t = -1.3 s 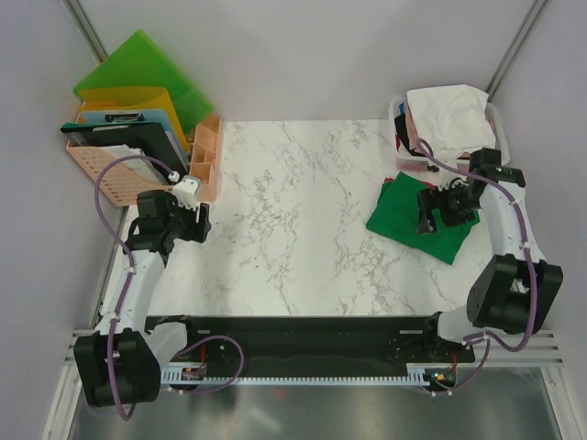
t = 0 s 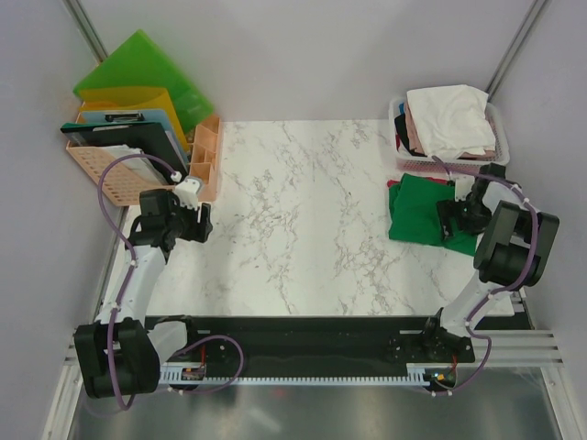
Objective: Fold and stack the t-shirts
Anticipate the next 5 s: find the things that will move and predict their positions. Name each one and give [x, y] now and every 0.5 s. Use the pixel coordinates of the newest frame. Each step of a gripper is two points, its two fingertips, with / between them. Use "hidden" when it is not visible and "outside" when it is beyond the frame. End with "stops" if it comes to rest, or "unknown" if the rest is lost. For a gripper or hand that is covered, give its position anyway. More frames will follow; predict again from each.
green t-shirt: [435, 214] [439, 210] [442, 206] [442, 206] [442, 206] [446, 205] [458, 206] [470, 208] stops
red t-shirt: [431, 207] [434, 204] [437, 201] [437, 201] [437, 201] [441, 200] [453, 200] [464, 202] stops
robot's left gripper: [191, 220]/[211, 227] [191, 221]/[211, 227] [192, 223]/[212, 229] [192, 222]/[212, 228] [192, 223]/[212, 229] [192, 223]/[212, 230] [192, 224]/[212, 230] [193, 224]/[212, 230] [193, 226]/[212, 232] [133, 198]/[158, 199] [145, 207]/[172, 208]
robot's right gripper: [443, 239]/[471, 235] [455, 230]/[484, 224] [434, 210]/[462, 204] [418, 178]/[445, 175] [408, 205]/[433, 203] [412, 203]/[437, 201] [438, 204]/[465, 204] [445, 183]/[473, 182] [467, 127]/[505, 121] [460, 184]/[492, 187] [473, 186]/[509, 192]

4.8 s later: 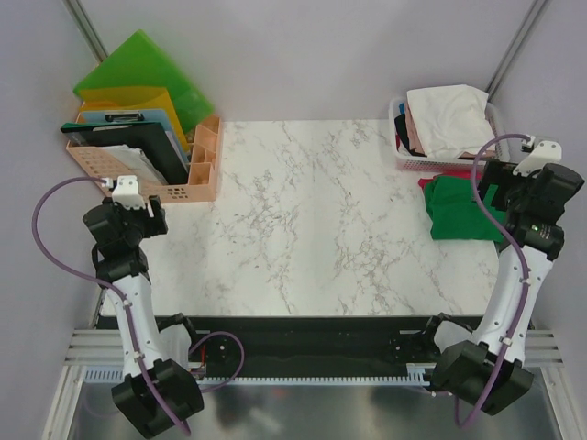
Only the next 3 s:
robot's left gripper: [135, 211]/[162, 210] [147, 206]/[178, 210] [146, 209]/[179, 213] [130, 204]/[165, 204] [109, 215]/[146, 207] [122, 208]/[157, 202] [159, 188]/[193, 189]
robot's right gripper: [478, 183]/[516, 189] [463, 199]/[497, 206] [459, 202]/[492, 208] [457, 204]/[490, 210] stops

